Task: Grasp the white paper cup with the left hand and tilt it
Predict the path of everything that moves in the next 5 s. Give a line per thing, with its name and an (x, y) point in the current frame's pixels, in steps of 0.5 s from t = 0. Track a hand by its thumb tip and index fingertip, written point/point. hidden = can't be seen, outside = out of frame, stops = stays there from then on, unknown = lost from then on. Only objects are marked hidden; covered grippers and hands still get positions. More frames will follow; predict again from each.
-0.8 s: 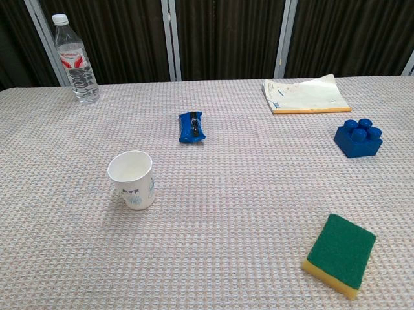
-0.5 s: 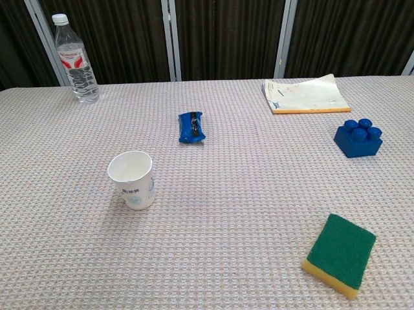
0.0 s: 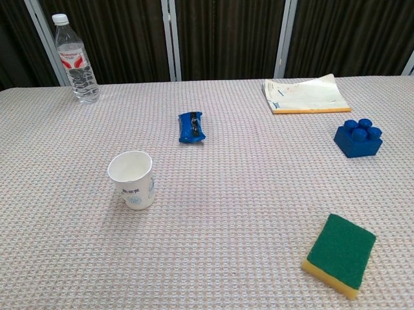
white paper cup: (134, 181) (134, 181) (134, 181) (134, 181) (135, 178) (111, 176) (87, 173) (85, 175) (84, 178) (107, 168) (132, 161)
robot hand: outside (36, 172)/(69, 89) (93, 186)/(124, 123) (123, 194)/(148, 149) (131, 189)/(144, 154) (106, 189)/(121, 148) (81, 190)/(102, 138) (86, 191)/(108, 150) (95, 195)/(109, 165) (124, 180)/(129, 150) (149, 168)/(148, 137)

